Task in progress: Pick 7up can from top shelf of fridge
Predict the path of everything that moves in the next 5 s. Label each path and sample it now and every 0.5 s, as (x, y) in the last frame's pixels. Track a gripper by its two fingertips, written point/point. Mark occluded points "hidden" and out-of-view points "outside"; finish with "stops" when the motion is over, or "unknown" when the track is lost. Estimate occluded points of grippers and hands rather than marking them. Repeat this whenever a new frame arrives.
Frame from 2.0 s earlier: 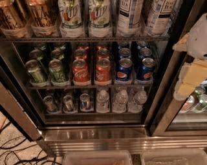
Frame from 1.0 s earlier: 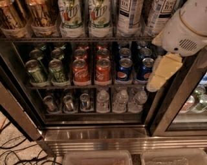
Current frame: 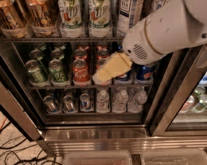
robot gripper with yellow fingers: (94, 79)/(123, 43) (76, 76)/(111, 42) (75, 70)/(111, 38) (75, 77)/(112, 46) (75, 76)/(114, 49) (75, 71)/(118, 49) (79, 69)/(122, 50) (76, 71)/(122, 50) (73, 78)/(124, 51) (77, 74)/(125, 47) (80, 70)/(127, 43)

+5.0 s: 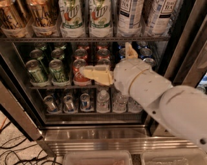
robot gripper with yellow fingers: (80, 70)/(127, 43) (82, 65)/(128, 37) (85, 59)/(131, 31) (86, 57)/(131, 30) (85, 61)/(131, 31) (84, 64)/(131, 32) (84, 59)/(131, 28) (84, 53)/(129, 24) (83, 50)/(125, 24) (82, 46)/(120, 21) (85, 40)/(121, 19)

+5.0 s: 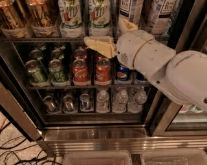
white 7up can: (100, 14) (100, 14) (100, 14) (100, 14) (100, 14) (100, 14) (100, 14) (100, 13) (99, 13) (99, 13) (97, 9)
robot gripper with yellow fingers: (85, 40)/(121, 19) (87, 33)/(117, 15) (85, 31)/(117, 12) (86, 30)/(116, 12) (84, 25)/(114, 9) (82, 22)/(112, 7) (81, 21)/(112, 7) (83, 20)/(111, 8) (86, 17)/(110, 9) (85, 17)/(109, 8) (83, 12)/(108, 4)

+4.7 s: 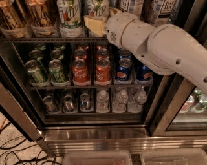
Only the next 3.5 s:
white 7up can: (98, 13) (97, 7) (96, 4) (98, 8) (101, 21) (106, 34) (107, 42) (107, 47)
robot gripper with yellow fingers: (85, 17)/(109, 8) (82, 9)/(108, 2) (81, 6)/(108, 0) (82, 11)/(110, 3) (85, 26)/(114, 11) (91, 42)/(118, 24) (94, 52)/(119, 31) (95, 57)/(118, 35)

